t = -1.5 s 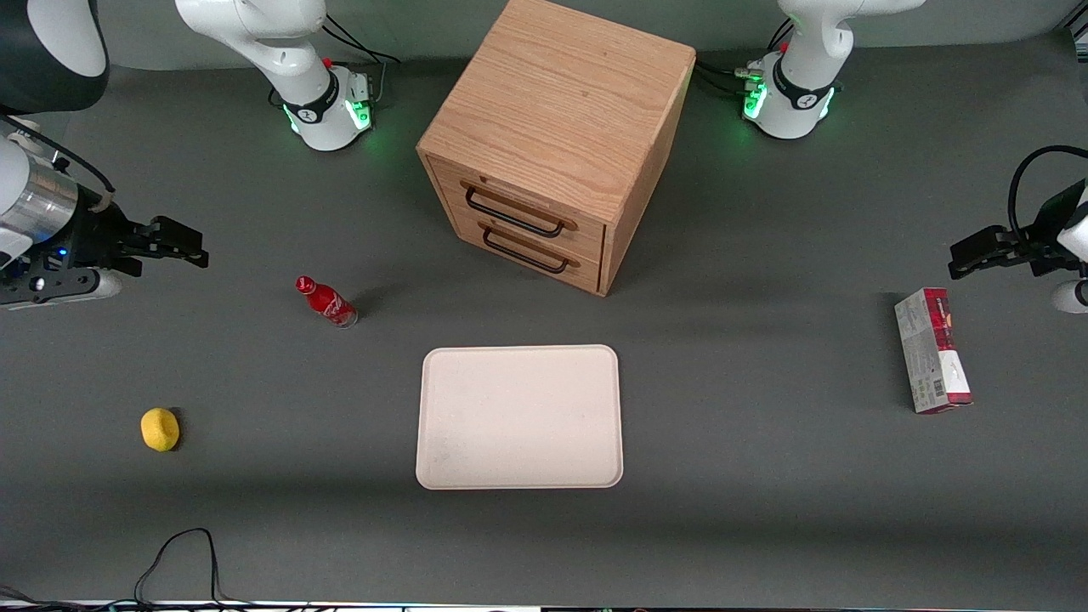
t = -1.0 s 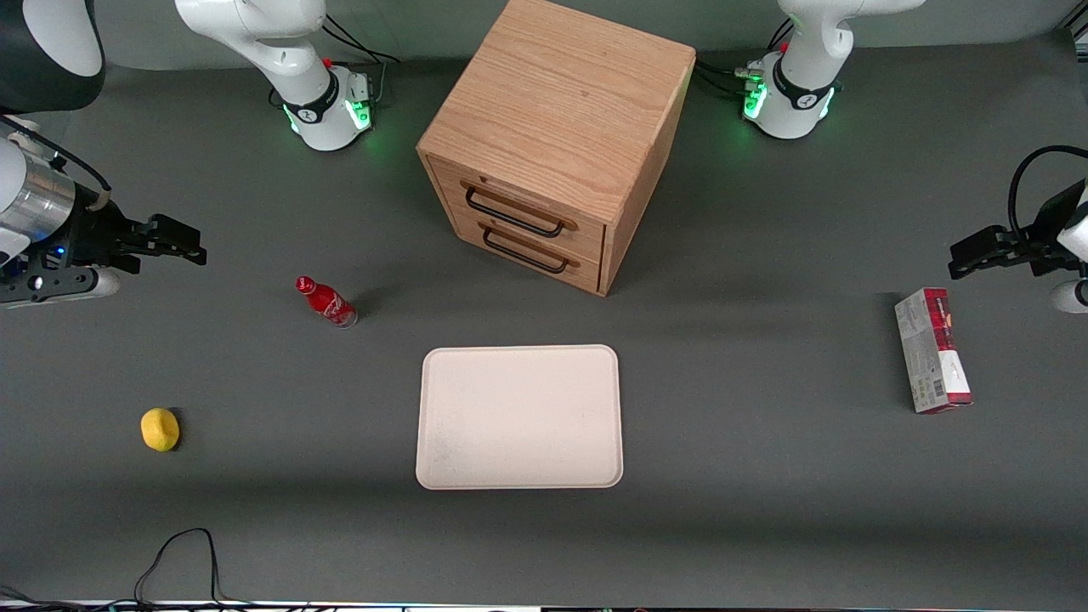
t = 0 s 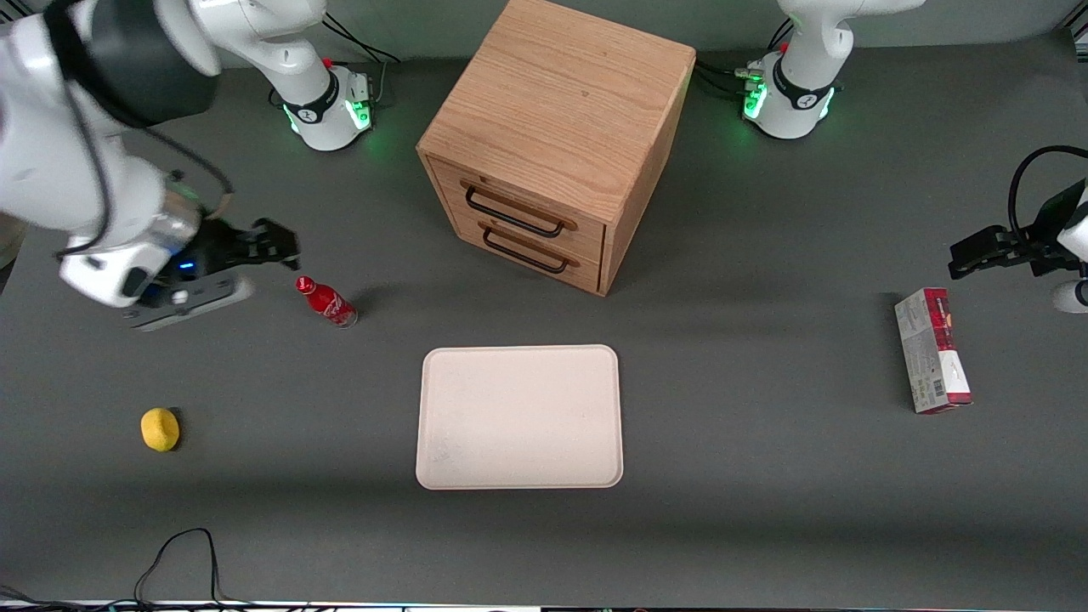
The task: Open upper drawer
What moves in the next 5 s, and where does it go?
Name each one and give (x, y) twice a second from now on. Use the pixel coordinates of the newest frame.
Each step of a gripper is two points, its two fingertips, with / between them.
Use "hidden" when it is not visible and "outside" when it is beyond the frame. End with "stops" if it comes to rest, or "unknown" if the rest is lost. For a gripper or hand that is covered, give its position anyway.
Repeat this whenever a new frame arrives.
gripper: (234, 286)/(295, 265) (345, 272)/(399, 240) (400, 270)/(446, 234) (441, 251)/(482, 212) (465, 251)/(504, 211) (468, 253)/(506, 214) (480, 247)/(517, 207) (481, 255)/(513, 211) (484, 261)/(513, 216) (487, 264)/(513, 218) (481, 280)/(507, 234)

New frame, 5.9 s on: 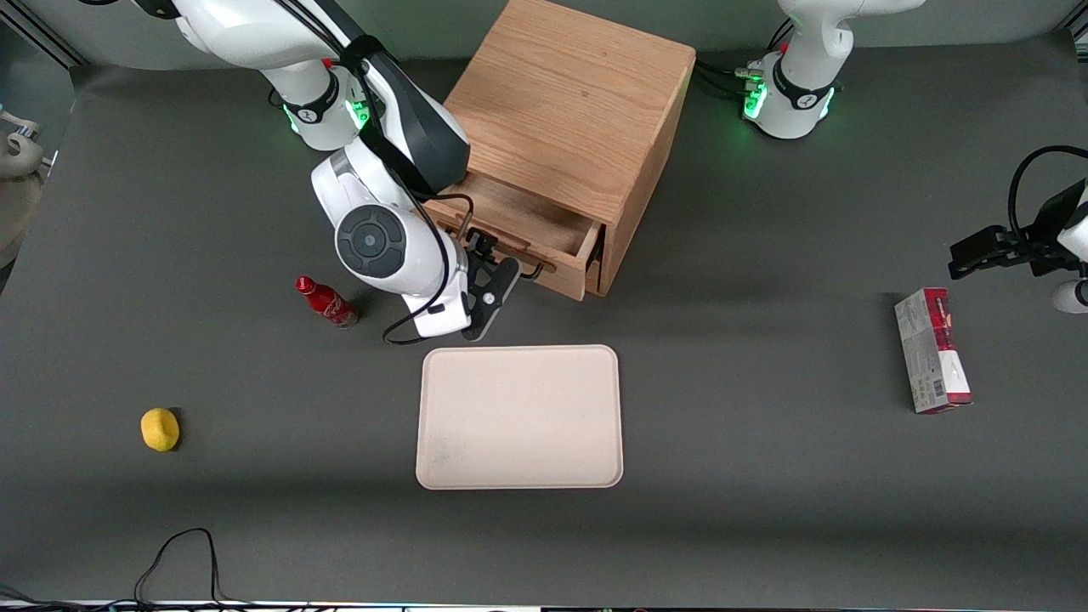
wooden upper drawer with black handle: (527, 184) (522, 191) (516, 203) (508, 219) (503, 228) (498, 238) (495, 243) (491, 250) (488, 255) (483, 266) (479, 274)
gripper: (462, 305)/(490, 259) (462, 311)/(490, 265) (456, 327)/(485, 282) (443, 348)/(470, 301) (437, 359)/(465, 311) (426, 368)/(455, 320) (423, 372)/(453, 325) (413, 378)/(444, 331) (407, 382)/(438, 335) (390, 393)/(423, 346) (377, 398)/(411, 354)

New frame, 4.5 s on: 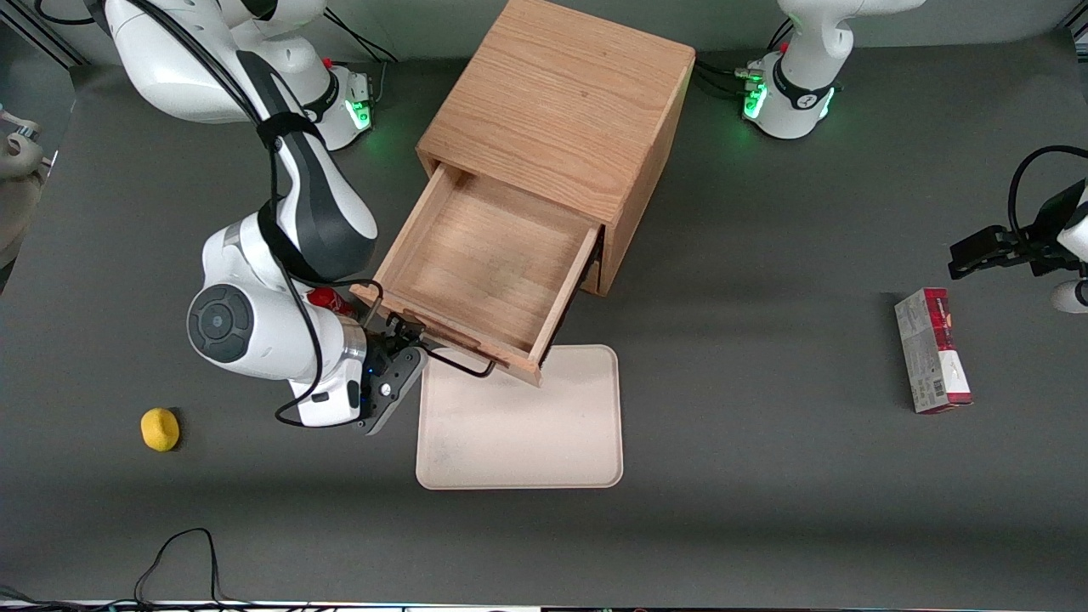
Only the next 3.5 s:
gripper: (390, 392)/(423, 346) (377, 398)/(411, 354) (373, 388)/(407, 342) (328, 373)/(362, 325) (219, 324)/(262, 280) (160, 260)/(215, 242) (154, 250)/(210, 244) (151, 240)/(213, 232)

